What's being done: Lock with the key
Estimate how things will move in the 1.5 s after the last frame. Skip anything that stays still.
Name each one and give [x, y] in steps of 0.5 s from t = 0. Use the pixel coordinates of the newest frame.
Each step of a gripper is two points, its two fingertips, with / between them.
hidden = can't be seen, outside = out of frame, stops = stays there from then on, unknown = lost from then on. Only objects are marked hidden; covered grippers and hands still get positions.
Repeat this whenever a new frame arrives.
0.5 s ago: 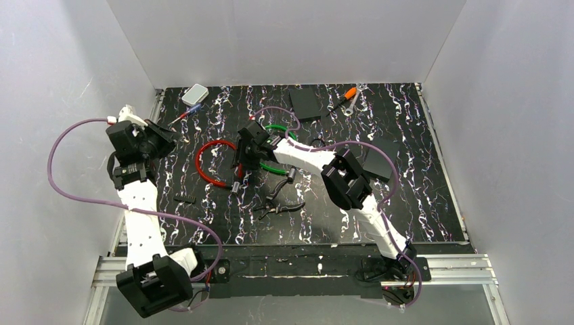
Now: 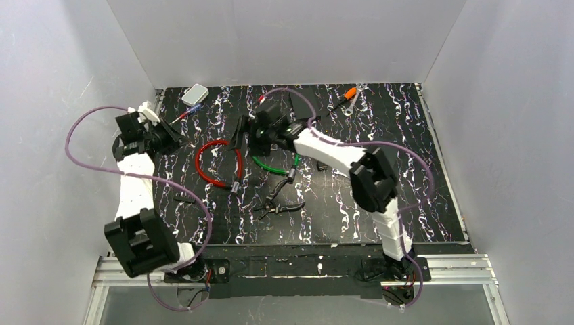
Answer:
robot's left gripper: [188, 139]/[189, 139] [214, 152]/[216, 151] [209, 162]/[218, 162] [198, 150]/[221, 149]
robot's right gripper: [230, 148]/[249, 153] [291, 121]/[309, 128] [322, 128]/[338, 133] [350, 134]/[367, 135]

